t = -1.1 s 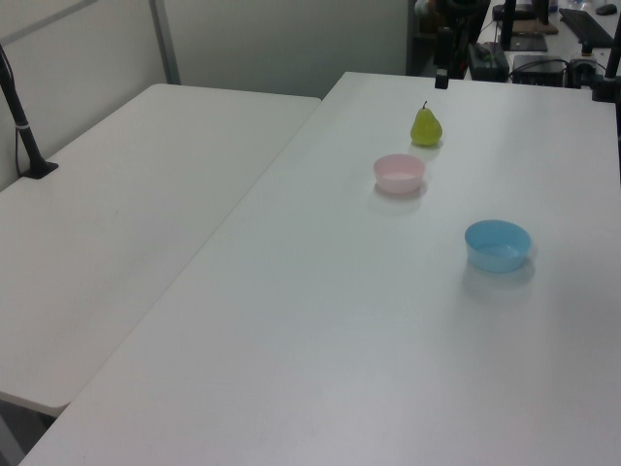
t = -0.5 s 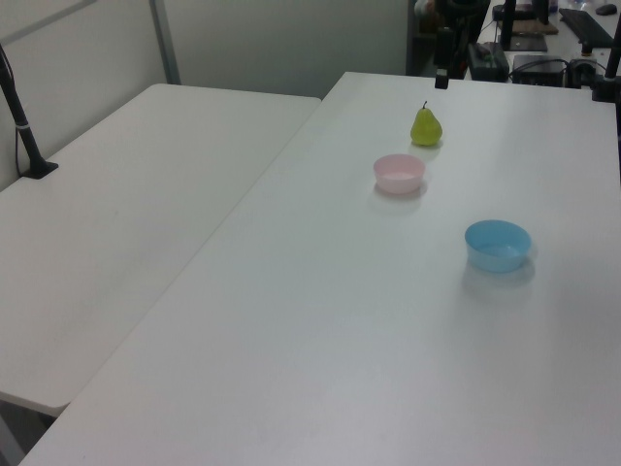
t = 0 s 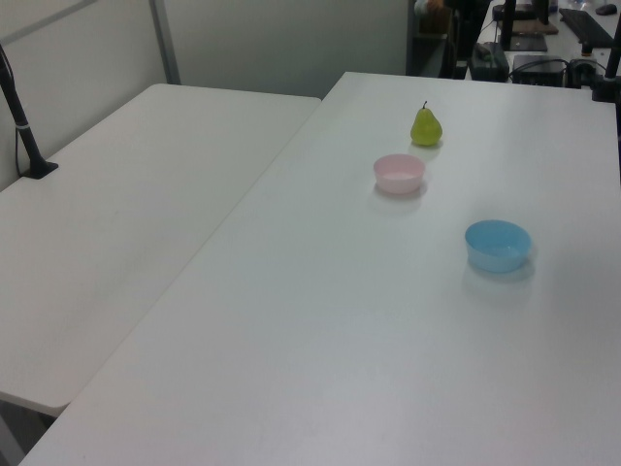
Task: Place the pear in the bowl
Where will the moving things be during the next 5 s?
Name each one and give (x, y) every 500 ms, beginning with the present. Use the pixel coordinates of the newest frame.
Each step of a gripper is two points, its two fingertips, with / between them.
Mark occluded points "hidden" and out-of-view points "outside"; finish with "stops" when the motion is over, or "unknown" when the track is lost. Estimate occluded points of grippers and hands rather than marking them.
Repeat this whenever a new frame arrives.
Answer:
green pear: (426, 129) (426, 129) (426, 129) (426, 129) (426, 129) (424, 130) (419, 114) (412, 92) (405, 80) (398, 79) (396, 120)
gripper: (455, 64)/(459, 79) (455, 49)/(456, 66) (447, 66)/(436, 84) (441, 97)/(425, 114) (435, 117)/(419, 133) (431, 128)/(420, 140) (426, 115)/(415, 127) (422, 87)/(411, 98) (411, 67)/(400, 77) (405, 81)/(395, 91) (404, 122)/(394, 135)

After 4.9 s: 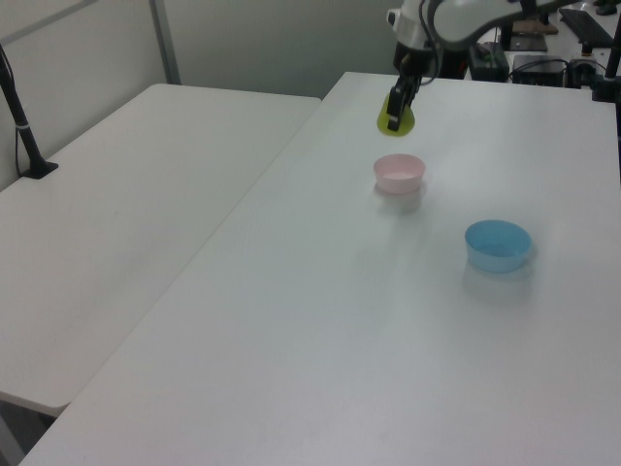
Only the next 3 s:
green pear: (396, 116) (398, 147) (401, 157) (403, 165) stops
gripper: (403, 116)/(393, 129) (404, 147)/(396, 162) (406, 156)/(398, 171) (410, 154)/(398, 175) (414, 110)/(401, 130) (460, 64)/(449, 81) (463, 67)/(453, 77)

